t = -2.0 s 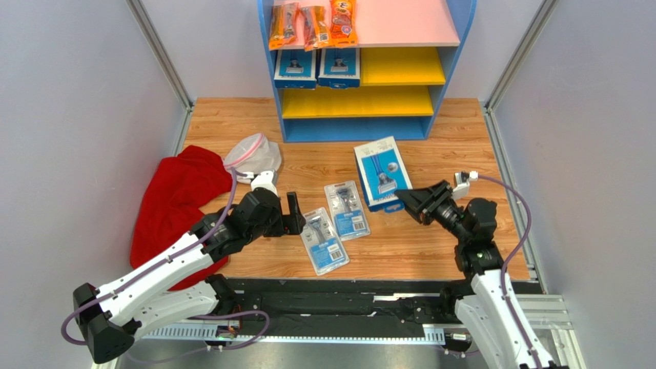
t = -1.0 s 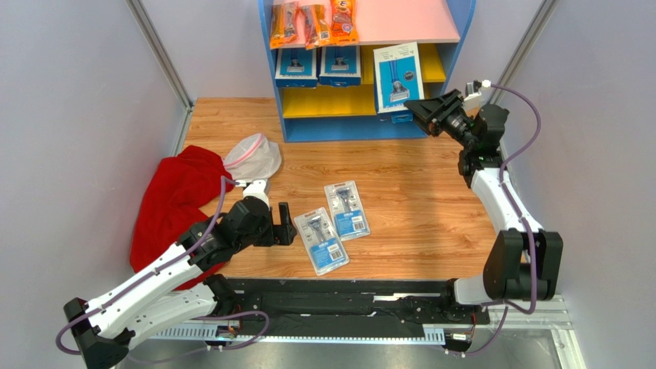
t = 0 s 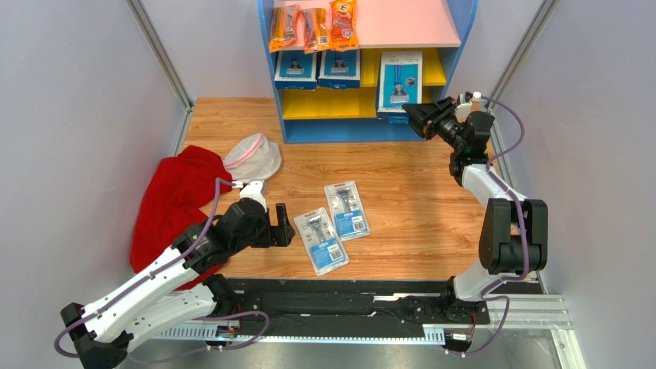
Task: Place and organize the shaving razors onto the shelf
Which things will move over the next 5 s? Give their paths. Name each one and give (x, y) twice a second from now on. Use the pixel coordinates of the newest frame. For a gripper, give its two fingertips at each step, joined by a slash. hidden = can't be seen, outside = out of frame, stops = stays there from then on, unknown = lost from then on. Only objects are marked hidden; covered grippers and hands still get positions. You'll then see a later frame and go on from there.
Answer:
blue razor box: (400, 85) (394, 67) (382, 60) stops
robot's left gripper: (265, 231)/(293, 231) (265, 232)/(293, 232) (266, 234)/(293, 234) (266, 237)/(294, 237) (267, 238)/(294, 239) (267, 239)/(294, 240) (266, 239)/(293, 240) (266, 239)/(293, 239) (274, 238)/(301, 239) (303, 230)/(328, 230) (314, 238)/(335, 238)
robot's right gripper: (405, 104)/(404, 110) (399, 82)/(399, 89) (389, 76)/(388, 84) (387, 69)/(387, 77) (385, 75)/(385, 91) (388, 71)/(388, 86) (393, 69)/(394, 84) (396, 72)/(397, 87) (403, 118)/(408, 130) (420, 187)/(431, 196) (419, 212)/(431, 221)

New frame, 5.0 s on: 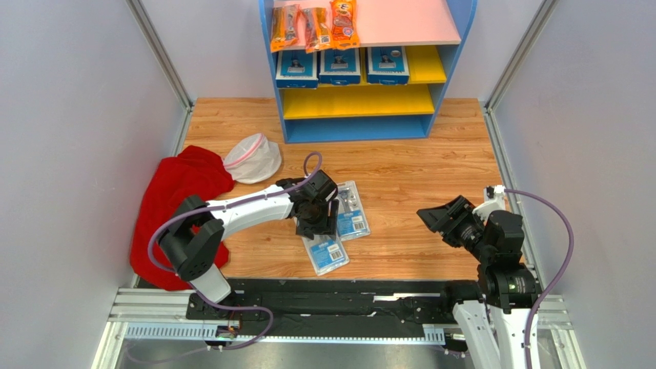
clear razor blister pack: (322, 241) (321, 238) (319, 234) (318, 233) (314, 230) (332, 209) (346, 199) (352, 198) (356, 202) (355, 207) (337, 201)
robot's left gripper: (314, 238)/(335, 238) (313, 234)/(332, 232) (307, 229)/(327, 227) (308, 226)/(323, 223) (315, 224)/(315, 224) (329, 198)/(329, 198) (349, 193)/(349, 193) (354, 190)/(354, 190) (335, 200)/(351, 193) (308, 219)/(326, 214) (275, 211)/(296, 209)
robot's right gripper: (419, 211)/(431, 220) (415, 219)/(427, 228) (413, 223)/(424, 231) (410, 227)/(422, 235) (404, 231)/(415, 239) (400, 228)/(410, 235) (367, 225)/(379, 229) (354, 219)/(360, 221) (358, 223)/(361, 224) (361, 229)/(364, 230) (339, 225)/(342, 226)

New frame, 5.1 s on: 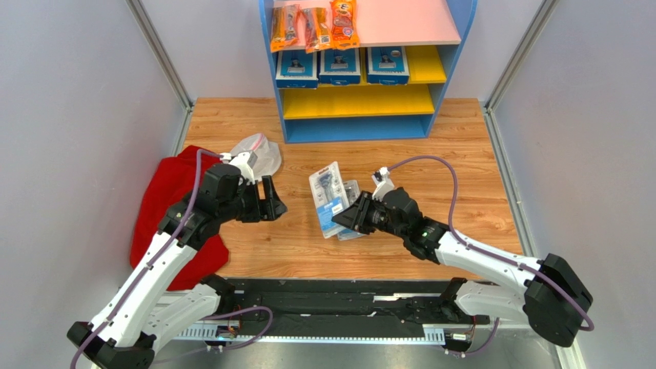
clear razor blister pack: (330, 199) (320, 172) (315, 151) (311, 131) (311, 108) (307, 102) (304, 97) (301, 99) (304, 102) stops
robot's left gripper: (264, 209)/(286, 208) (252, 224)/(276, 223) (252, 218)/(276, 219) (255, 215)/(278, 216) (256, 218)/(279, 219) stops
robot's right gripper: (333, 218)/(336, 219) (322, 183)/(325, 184) (320, 166)/(321, 167) (316, 145)/(316, 147) (315, 119)/(315, 121) (311, 111)/(311, 114) (307, 103)/(307, 105) (304, 105)/(305, 110) (305, 107)/(309, 117) (306, 113)/(312, 124) (308, 119)/(313, 130)

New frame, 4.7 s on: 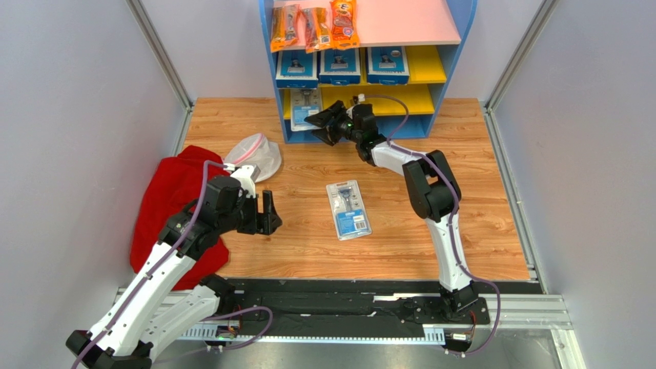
robot's right gripper: (307, 118)/(313, 129) (309, 119)/(313, 130) (311, 123)/(313, 132) (308, 127)/(309, 130) (305, 127)/(306, 128) (306, 135)/(306, 136) (301, 130)/(301, 131) (301, 136)/(301, 136) (294, 141)/(294, 141) (292, 126)/(292, 126) (291, 124)/(291, 124)

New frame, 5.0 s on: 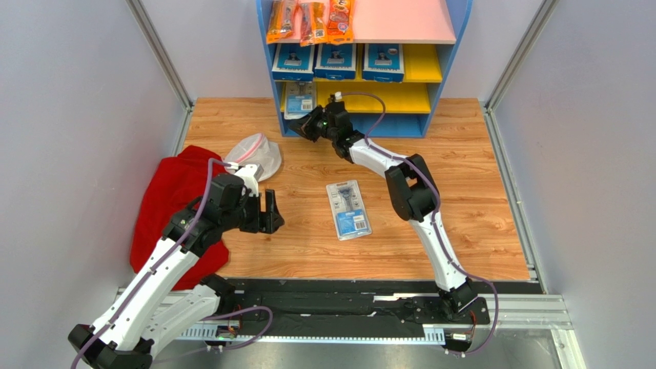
clear razor blister pack: (348, 210) (348, 210) (348, 210) (348, 210) (348, 210) (350, 210) (348, 210) (363, 193) (372, 187) (377, 186) (377, 192)
robot's left gripper: (261, 219)/(283, 221) (261, 218)/(283, 221) (267, 221)/(288, 222) (309, 208)/(329, 209) (335, 198)/(352, 199) (347, 204)/(354, 204) (351, 204)/(351, 204) (363, 188)/(363, 188) (374, 180)/(374, 180) stops
robot's right gripper: (291, 123)/(291, 123) (296, 133)/(296, 133) (316, 160)/(316, 161) (355, 189)/(362, 192) (387, 217)/(399, 222) (391, 227)/(403, 234) (381, 232)/(394, 239) (376, 223)/(387, 228) (372, 222)/(383, 226) (369, 215)/(379, 218) (374, 215)/(375, 215)

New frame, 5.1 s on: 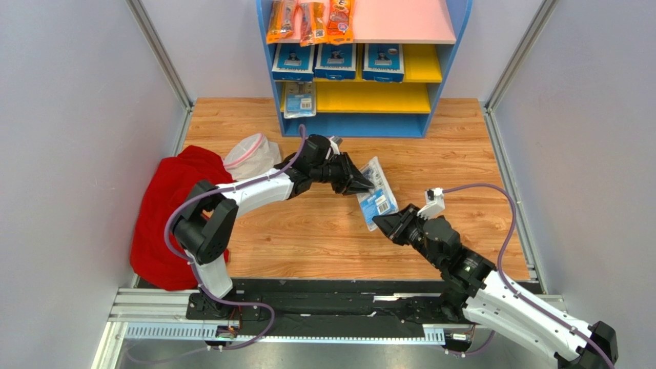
clear razor blister pack: (376, 194) (381, 190) (368, 188) (346, 163) (323, 132) (327, 115) (332, 101) (336, 95) stops
robot's left gripper: (370, 189)/(373, 186) (332, 182)/(344, 179) (243, 183)/(263, 182) (223, 197)/(245, 198) (216, 201)/(239, 203) stops
robot's right gripper: (375, 218)/(377, 218) (381, 214)/(382, 214) (369, 211)/(370, 211) (332, 184)/(333, 184) (326, 148)/(326, 149) (335, 128)/(335, 129) (334, 113)/(333, 114) (339, 102)/(339, 103) (336, 106)/(336, 107) (331, 103)/(332, 106) (328, 107)/(331, 120)

